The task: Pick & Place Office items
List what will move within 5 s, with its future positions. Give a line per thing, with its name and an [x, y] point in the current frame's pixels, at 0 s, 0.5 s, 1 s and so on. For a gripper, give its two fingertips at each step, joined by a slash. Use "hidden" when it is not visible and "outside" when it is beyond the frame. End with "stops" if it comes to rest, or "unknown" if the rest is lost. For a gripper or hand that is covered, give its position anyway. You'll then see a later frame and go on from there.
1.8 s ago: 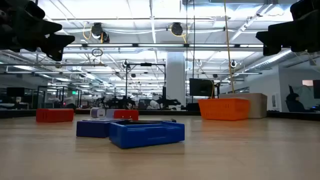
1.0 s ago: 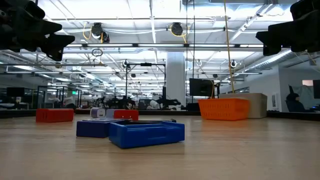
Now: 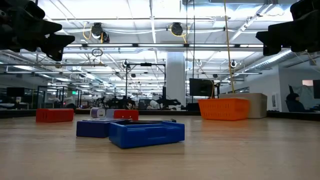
robot's left gripper: [74, 38]/[62, 28] [74, 38]/[62, 28] [75, 35]/[63, 25] outside [78, 10]/outside [64, 44]/[60, 33] [13, 69]/outside outside outside outside outside

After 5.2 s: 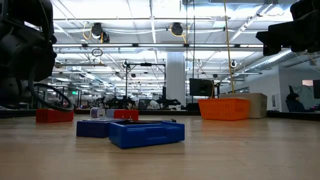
green and white charger: hidden hidden [30, 81] [121, 24] [146, 33] [159, 33] [165, 27] [168, 24] [168, 24] [176, 15] [183, 19]
robot's left gripper: outside outside [30, 84]/[22, 83] [135, 19]/[135, 14] [152, 22]/[154, 16] [162, 33]/[164, 28] [166, 25]/[166, 19] [167, 20]/[167, 15] [167, 21]/[167, 16] [176, 13]/[177, 7] [185, 14]/[185, 9]
robot's right gripper: [268, 53]/[256, 57] [268, 53]/[256, 57] [268, 53]/[256, 57] [268, 53]/[256, 57] [268, 53]/[256, 57] [259, 56]/[251, 53] [274, 23]/[260, 31] [247, 43]/[242, 51] [237, 33]/[233, 40] [200, 28]/[201, 35] [187, 25]/[186, 34]

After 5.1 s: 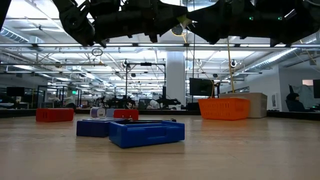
green and white charger: [185, 21] [185, 21] [185, 21] [185, 22] [183, 21] [185, 29] [199, 50] [208, 63] hidden hidden hidden
robot's left gripper: [185, 15]/[186, 9] [185, 18]/[186, 12] [186, 17]/[186, 10] [185, 17]/[186, 9] [184, 14]/[186, 3] [170, 13]/[173, 3] [150, 29]/[150, 21] [144, 51]/[144, 46] [139, 60]/[140, 55] stops
robot's right gripper: [186, 24]/[184, 33] [183, 24]/[182, 31] [184, 26]/[182, 31] [183, 29]/[182, 34] [183, 29]/[182, 33] [184, 30]/[183, 34] [200, 50]/[202, 53] [214, 81]/[218, 82] [223, 101]/[227, 101] [226, 104]/[230, 104] [224, 103]/[230, 103]

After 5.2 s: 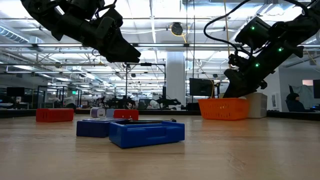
robot's left gripper: [140, 60]/[140, 55] [139, 60]/[140, 54] [139, 61]/[141, 54] [139, 61]/[141, 53] [134, 70]/[135, 62] [84, 97]/[86, 93] outside/[15, 95] outside outside outside outside
robot's right gripper: [224, 103]/[229, 103] [208, 88]/[212, 91] [201, 66]/[201, 72] [206, 60]/[202, 64] [206, 55]/[201, 59] [206, 56]/[201, 59] [204, 48]/[199, 50] [203, 45]/[199, 46] [202, 44]/[198, 44] [202, 44]/[198, 44] [202, 39]/[198, 40]

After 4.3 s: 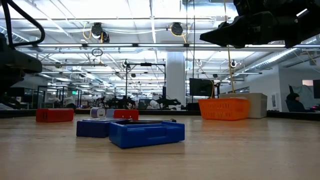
pinkish-red wall charger: hidden hidden hidden [95, 70] [135, 35] [151, 18] [160, 7] [160, 7] [160, 7] [159, 9] [166, 10]
robot's left gripper: outside outside [32, 111]/[41, 108] [100, 71]/[103, 63] [135, 40]/[137, 34] [156, 19]/[155, 11] [161, 11]/[159, 1] [161, 10]/[159, 1] [161, 11]/[159, 1] [156, 14]/outside [114, 35]/[102, 24]
robot's right gripper: [202, 44]/[198, 44] [202, 44]/[198, 44] [201, 25]/[198, 27] [201, 26]/[197, 30] [202, 29]/[197, 35] [191, 36]/[187, 46] [168, 13]/[164, 29] [164, 8]/[161, 21] [163, 11]/[162, 19] [163, 13]/[161, 20] [164, 15]/[163, 22]

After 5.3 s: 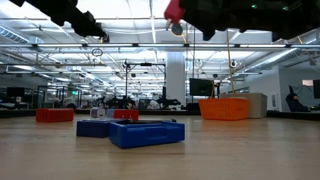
pinkish-red wall charger: [175, 10] [210, 19] [216, 26] [216, 46] [218, 68] [219, 82] [217, 89] [215, 92] stops
robot's left gripper: [104, 34]/[90, 23] [89, 42]/[77, 34] [77, 39]/[63, 29] [76, 37]/[62, 28] stops
robot's right gripper: [179, 14]/[177, 22] [213, 22]/[210, 29] [221, 27]/[218, 34] [216, 49]/[217, 53] [218, 70]/[221, 72] [218, 87]/[222, 88] [216, 94]/[220, 95] [213, 95]/[217, 96] stops

